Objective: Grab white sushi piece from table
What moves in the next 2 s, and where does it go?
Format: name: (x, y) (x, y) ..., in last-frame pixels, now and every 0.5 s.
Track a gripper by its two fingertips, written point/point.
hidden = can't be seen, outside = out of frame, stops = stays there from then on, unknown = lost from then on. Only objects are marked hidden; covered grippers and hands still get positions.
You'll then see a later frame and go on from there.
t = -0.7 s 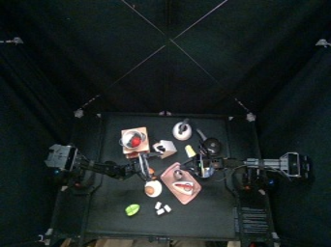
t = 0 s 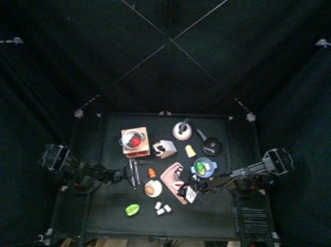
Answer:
robot's left gripper: (152, 163)/(155, 176) (151, 171)/(152, 183) stops
robot's right gripper: (177, 196)/(179, 189) (171, 209)/(174, 199) (166, 214)/(170, 202) (166, 213)/(170, 202) (166, 211)/(169, 204)

